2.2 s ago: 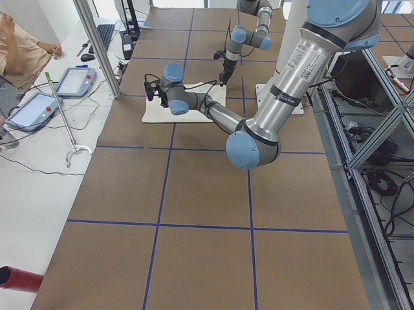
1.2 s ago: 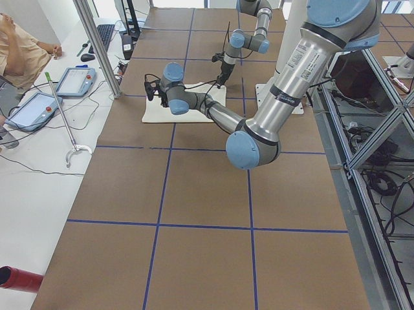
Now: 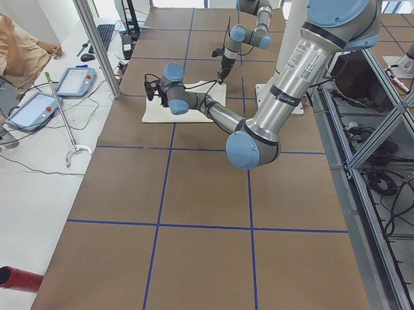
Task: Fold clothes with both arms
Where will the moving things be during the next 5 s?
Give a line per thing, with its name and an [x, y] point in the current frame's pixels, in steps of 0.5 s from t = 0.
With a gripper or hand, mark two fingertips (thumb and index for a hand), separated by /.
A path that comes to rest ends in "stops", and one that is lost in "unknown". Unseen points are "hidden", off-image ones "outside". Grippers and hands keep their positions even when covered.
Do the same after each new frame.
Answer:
cream cloth: [186, 103] [188, 102] [190, 101] [193, 99] [193, 99] [193, 99] [193, 99] [193, 99] [200, 97] [203, 96] [198, 97]
robot's left gripper: [162, 105]/[160, 98] [167, 103]/[164, 96] [208, 105]/[204, 98] [226, 114]/[221, 108] [230, 118]/[225, 112] [234, 118]/[229, 112] [233, 118]/[230, 114] [233, 112]/[233, 112] [240, 91]/[239, 91] [234, 85]/[234, 84] [217, 91]/[217, 91]
robot's right gripper: [220, 85]/[220, 85] [222, 81]/[222, 81] [224, 79]/[225, 79] [226, 80]/[226, 80] [226, 80]/[226, 80] [226, 80]/[226, 80] [225, 80]/[226, 80] [226, 80]/[226, 80] [232, 71]/[232, 71] [226, 62]/[226, 62] [203, 65]/[203, 65]

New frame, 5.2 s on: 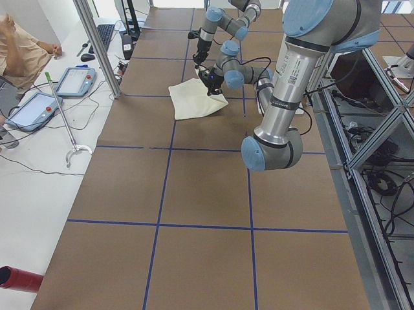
cream cloth: [196, 98] [192, 99] [188, 99] [184, 100] stops
hand (person's right) on the left: [3, 19]/[8, 15] [4, 19]/[9, 14] [6, 19]/[9, 14] [7, 19]/[10, 14] [3, 26]/[2, 22] [16, 65]/[18, 65] [22, 90]/[23, 95] [22, 94]/[19, 102] [22, 93]/[19, 101] stops
robot's left gripper: [209, 95]/[209, 94] [193, 105]/[193, 105] [184, 108]/[183, 108] [178, 110]/[178, 109] [180, 105]/[178, 102] [196, 109]/[196, 109] [202, 108]/[202, 108] [206, 105]/[206, 105] [213, 102]/[213, 102] [222, 102]/[222, 102] [210, 108]/[210, 107]
robot's right gripper: [197, 69]/[197, 69] [184, 78]/[184, 78] [175, 83]/[175, 83] stops

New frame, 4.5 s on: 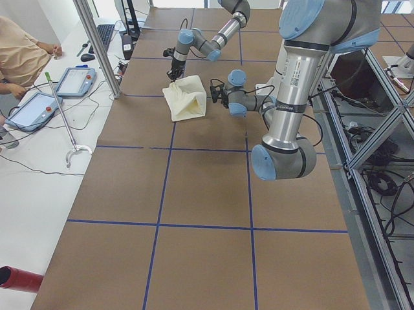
hand (person's right) on the left: [23, 91]/[20, 99] [23, 91]/[19, 100] outside outside outside [53, 52]/[58, 56] stops
robot's left gripper: [222, 103]/[222, 103] [209, 108]/[209, 107] [197, 108]/[197, 107] [194, 107]/[194, 107] [194, 106]/[194, 106] [201, 104]/[201, 104] [210, 102]/[210, 102] [218, 101]/[218, 101] [222, 99]/[222, 99] [210, 93]/[210, 93] [206, 100]/[206, 100]
robot's right gripper: [172, 84]/[172, 84] [172, 84]/[172, 84] [172, 84]/[172, 84] [172, 84]/[172, 84] [171, 84]/[171, 83] [171, 84]/[171, 83] [172, 84]/[172, 84] [172, 84]/[172, 84] [170, 83]/[171, 83] [161, 76]/[169, 74] [160, 73]/[170, 69]

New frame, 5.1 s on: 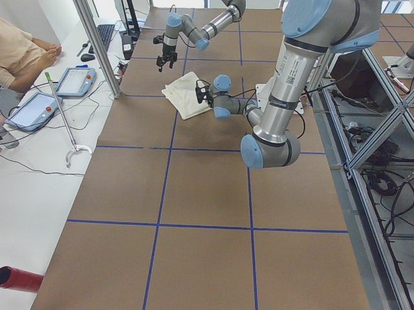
robot's left gripper: [206, 101]/[206, 101] [207, 103]/[207, 103] [198, 103]/[198, 103] [183, 120]/[183, 120] [165, 150]/[165, 150] [151, 182]/[157, 173] [159, 209]/[171, 187] [172, 219]/[181, 196] [173, 218]/[181, 195] [171, 210]/[180, 188] [171, 213]/[179, 190]
robot's right gripper: [161, 73]/[170, 69] [162, 73]/[171, 70] [171, 83]/[180, 79] [178, 72]/[185, 68] [186, 43]/[189, 38] [196, 19]/[197, 13] [207, 10]/[206, 5] stops

